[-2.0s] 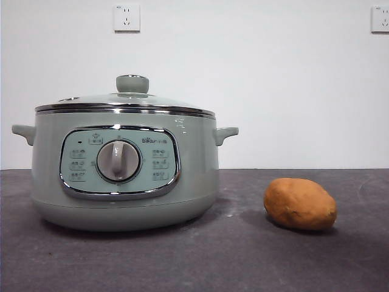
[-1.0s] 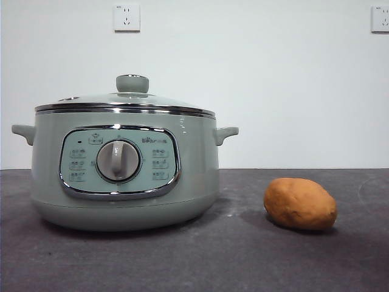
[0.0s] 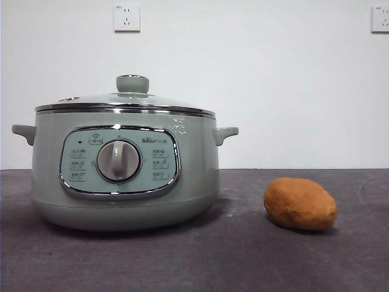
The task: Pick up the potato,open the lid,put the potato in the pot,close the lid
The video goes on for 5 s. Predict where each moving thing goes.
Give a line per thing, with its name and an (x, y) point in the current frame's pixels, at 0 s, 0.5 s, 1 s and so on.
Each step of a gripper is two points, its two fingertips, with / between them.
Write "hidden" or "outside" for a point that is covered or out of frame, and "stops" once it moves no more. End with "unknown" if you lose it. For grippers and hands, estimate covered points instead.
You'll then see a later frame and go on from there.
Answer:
orange-brown potato: (300, 204) (300, 204) (300, 204) (300, 204) (311, 196) (340, 126) (361, 73) (363, 64) (300, 30) (180, 50) hidden
left gripper: outside (40, 3)/(43, 0) (49, 4)/(52, 0) outside outside (107, 58)/(142, 46) (113, 79)/(148, 71) (118, 90)/(149, 86) outside outside outside
right gripper: outside (336, 34)/(356, 57) (287, 68)/(339, 90) (262, 169)/(327, 172) (272, 210)/(328, 201) (302, 139)/(356, 130) (321, 86)/(381, 78) (321, 77)/(383, 69) (263, 33)/(323, 35) (150, 53)/(195, 62) (125, 149)/(162, 154)

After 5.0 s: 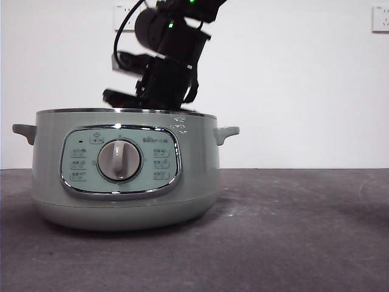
glass pot lid with knob: hidden hidden hidden (105, 46) (126, 82) (127, 98) (126, 97) (121, 95) stops
left gripper: outside outside outside (99, 23)/(131, 26) (119, 70)/(149, 70) (121, 89)/(150, 87) (119, 89)/(148, 87) (114, 81)/(145, 78) (116, 37)/(150, 28) outside outside
right gripper: (126, 149)/(162, 153) (117, 153)/(161, 158) (129, 101)/(170, 107) outside outside outside outside outside outside outside outside

